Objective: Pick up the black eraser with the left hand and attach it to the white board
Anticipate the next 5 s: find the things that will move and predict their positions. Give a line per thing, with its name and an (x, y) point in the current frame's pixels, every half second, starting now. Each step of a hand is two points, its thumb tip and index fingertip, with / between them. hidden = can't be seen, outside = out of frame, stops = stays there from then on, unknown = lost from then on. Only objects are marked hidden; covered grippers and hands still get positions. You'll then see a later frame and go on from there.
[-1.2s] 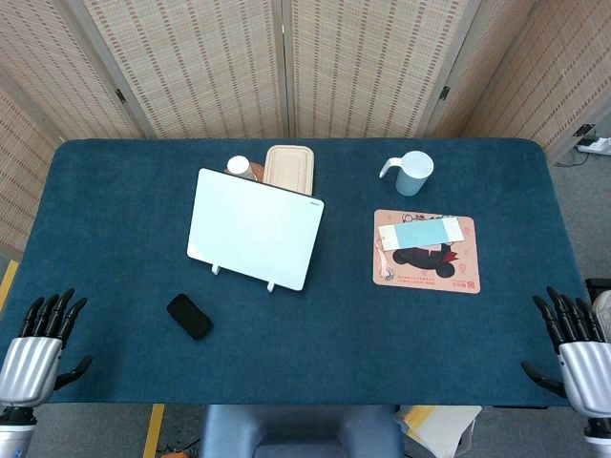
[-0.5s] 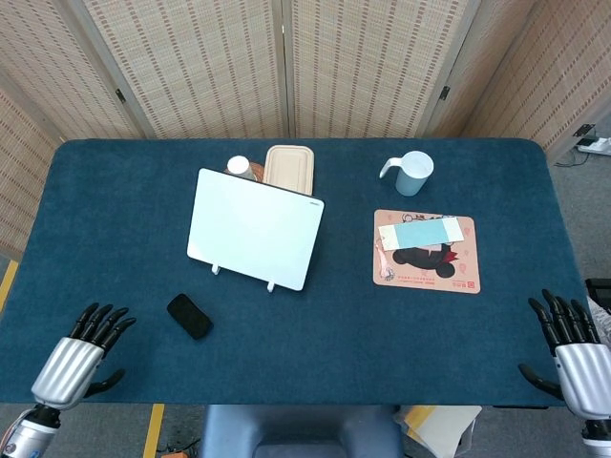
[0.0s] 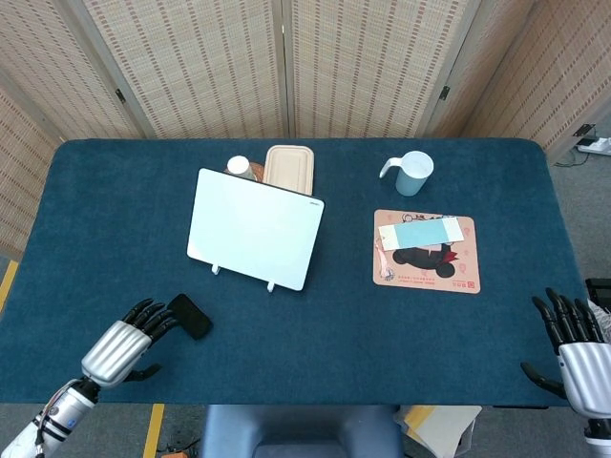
black eraser: (190, 316) (190, 316) (190, 316) (190, 316) (189, 313) (183, 299) (200, 266) (237, 250) (246, 244) (253, 240) (255, 241)
left robot hand: (158, 366)/(179, 322) (183, 351)/(208, 311) (190, 344)/(212, 309) (194, 339)/(212, 310) (195, 333)/(205, 304) (194, 316)/(199, 286) (211, 285)/(208, 253) (248, 266)/(243, 234) (258, 259)/(255, 230) (264, 254)/(266, 229) (267, 255)/(270, 229)
right robot hand: (522, 364)/(534, 298) (525, 360)/(537, 293) (526, 356)/(539, 290) (525, 355)/(537, 289) (522, 354)/(534, 287) (520, 355)/(531, 288) (519, 357)/(530, 290) (522, 356)/(533, 287) (530, 351)/(543, 283) (536, 346)/(552, 280) (537, 346)/(554, 279)

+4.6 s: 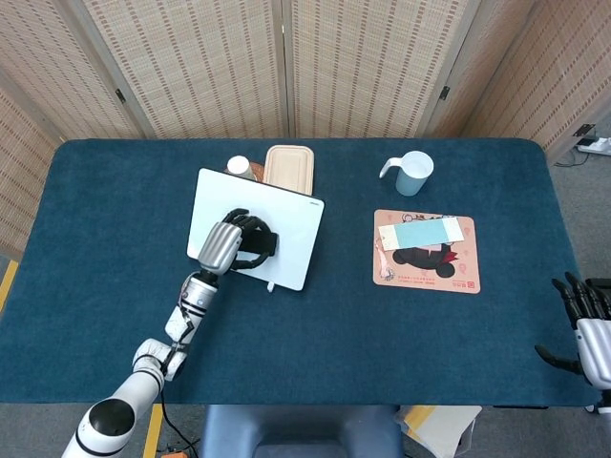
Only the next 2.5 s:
left robot hand: (266, 254)/(268, 229) (267, 255)/(270, 229) (268, 255)/(272, 229) (269, 253)/(272, 226) (261, 254)/(262, 222) (226, 263)/(229, 231)

